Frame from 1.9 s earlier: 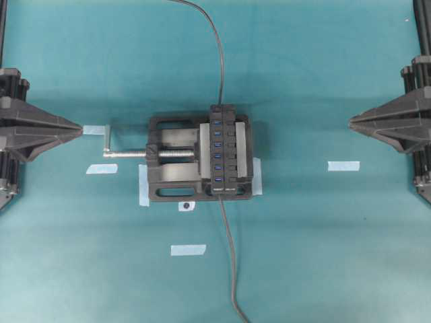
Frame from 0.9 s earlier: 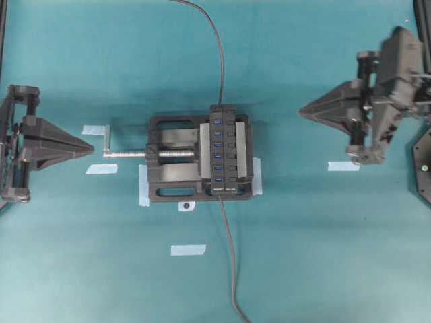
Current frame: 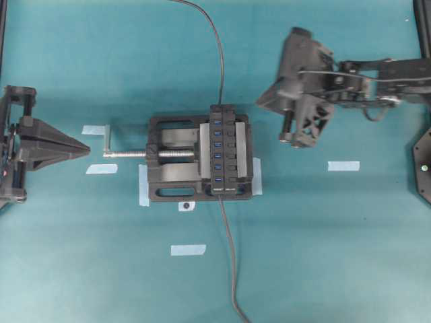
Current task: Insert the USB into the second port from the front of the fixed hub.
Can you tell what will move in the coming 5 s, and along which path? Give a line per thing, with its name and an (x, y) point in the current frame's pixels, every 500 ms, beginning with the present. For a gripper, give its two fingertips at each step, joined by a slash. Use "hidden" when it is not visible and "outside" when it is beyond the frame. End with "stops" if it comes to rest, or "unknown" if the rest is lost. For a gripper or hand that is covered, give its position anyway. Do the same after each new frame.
robot's right gripper: (259, 101)/(259, 100) (240, 99)/(241, 98) (233, 100)/(234, 97) (228, 119)/(237, 78) (214, 119)/(222, 80) (213, 115)/(218, 85) (214, 108)/(214, 104) (218, 103)/(218, 100) (217, 112)/(218, 108) (216, 130)/(216, 125) (212, 159)/(212, 155)

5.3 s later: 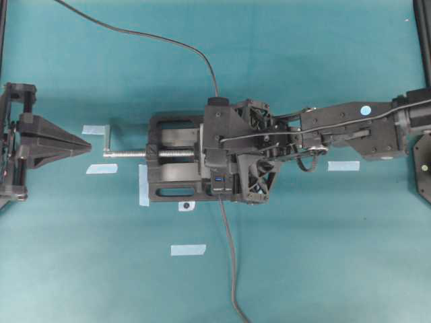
robot's right gripper: (212, 162)/(212, 158) (213, 163)/(213, 159) (213, 159)/(213, 155) (215, 161)/(215, 157) (216, 163)/(216, 160) (217, 164)/(217, 160) (219, 165)/(220, 162) (220, 166)/(221, 161) (220, 182)/(222, 144) (218, 178)/(221, 139) (234, 170)/(237, 129)

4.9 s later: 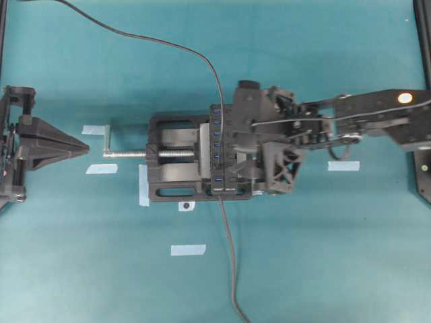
robot's right gripper: (230, 170)/(232, 130) (250, 168)/(252, 127) (270, 169)/(271, 127) (273, 170)/(274, 129) (275, 171)/(276, 130) stops

